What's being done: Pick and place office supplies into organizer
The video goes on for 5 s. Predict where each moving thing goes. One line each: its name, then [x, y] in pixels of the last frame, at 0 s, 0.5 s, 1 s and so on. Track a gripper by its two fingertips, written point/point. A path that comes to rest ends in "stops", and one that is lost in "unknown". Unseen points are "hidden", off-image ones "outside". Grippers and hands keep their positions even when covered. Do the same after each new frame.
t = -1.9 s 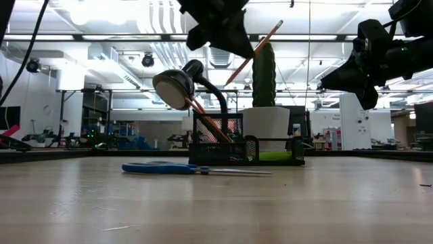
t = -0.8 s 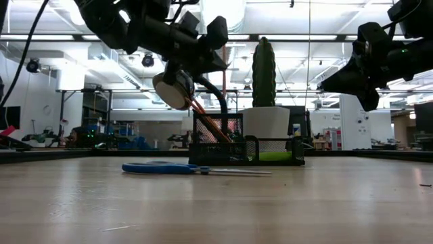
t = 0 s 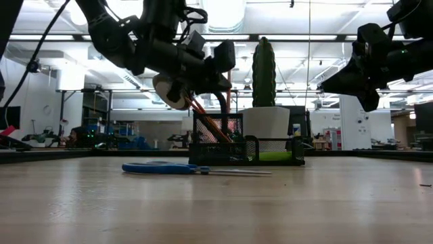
orange pencil: [229, 86] [231, 105] [231, 111] [231, 117] [235, 120] stops
robot's left gripper: [227, 87]/[228, 87] [229, 99]/[230, 99] [230, 107]/[230, 106] [230, 106]/[231, 105] [234, 96]/[236, 95] [237, 87]/[237, 86] [248, 61]/[249, 59] [234, 31]/[240, 20] [226, 10]/outside [199, 49]/[202, 38] [178, 65]/[180, 58]
robot's right gripper: [321, 88]/[321, 90] [321, 88]/[321, 90] [321, 88]/[321, 90] [321, 88]/[321, 90] [321, 88]/[321, 90] [321, 88]/[322, 90] [321, 88]/[322, 90] [321, 88]/[322, 90] [321, 88]/[322, 90] [321, 87]/[321, 89] [318, 74]/[318, 77]

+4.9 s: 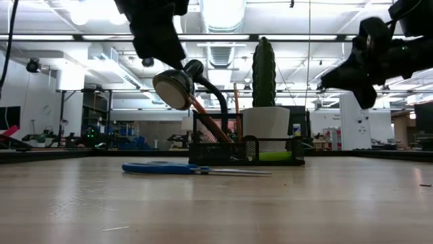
robot's left gripper: [180, 66]/[183, 56] [169, 39]/[169, 38] [143, 30]/[143, 30] [114, 16]/[114, 16] [94, 4]/[94, 4] [83, 1]/[83, 1] [84, 2]/[84, 2] [85, 5]/[85, 5] stops
robot's right gripper: [320, 83]/[320, 85] [317, 41]/[315, 46] [296, 24]/[296, 32] [251, 3]/[251, 14] [194, 4]/[200, 19] [144, 43]/[158, 58] [135, 115]/[151, 120] [146, 142]/[161, 144] [144, 152]/[158, 152] [142, 165]/[156, 165] [149, 174]/[160, 173]

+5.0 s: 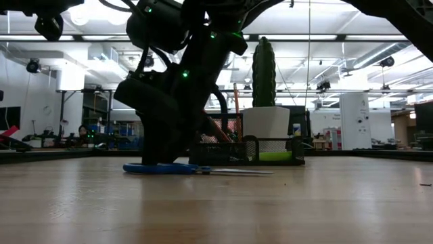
blue-handled scissors: [191, 169] [198, 168] [192, 167] [182, 154] [184, 115] [194, 64] [198, 66] [206, 76] [218, 85] [227, 99] [233, 108]
robot's right gripper: [149, 174]/[160, 173] [164, 187]/[169, 186] [153, 171]/[158, 171] [149, 158]/[154, 159] [142, 120]/[147, 121] [172, 55]/[177, 56] [185, 53]/[189, 53] [198, 59]/[203, 59] [213, 59]/[217, 59] [224, 69]/[229, 69] [231, 75]/[235, 76]

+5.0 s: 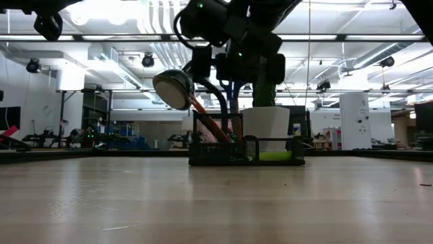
blue-handled scissors: [233, 108] [232, 113] [231, 117] [227, 120] [218, 121] [211, 122] stops
robot's left gripper: [84, 3]/[84, 3] [84, 3]/[84, 3] [84, 3]/[84, 3] [84, 3]/[84, 3] [84, 3]/[84, 3] [84, 3]/[84, 3] outside outside outside [110, 9]/[110, 9] [109, 48]/[109, 48]
robot's right gripper: [231, 75]/[235, 76] [232, 80]/[237, 81] [230, 89]/[236, 89] [225, 89]/[236, 90] [201, 63]/[215, 63] outside/[161, 9] outside outside [339, 26]/[339, 26] [343, 51]/[343, 51] [342, 52]/[342, 52]

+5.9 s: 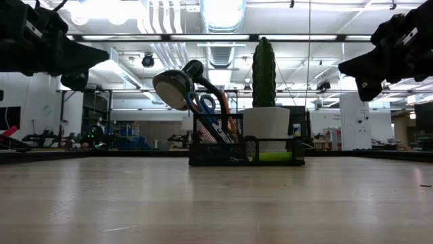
robot's right gripper: [338, 69]/[338, 69] [337, 59]/[337, 59] [335, 65]/[335, 65] [333, 76]/[333, 76] stops

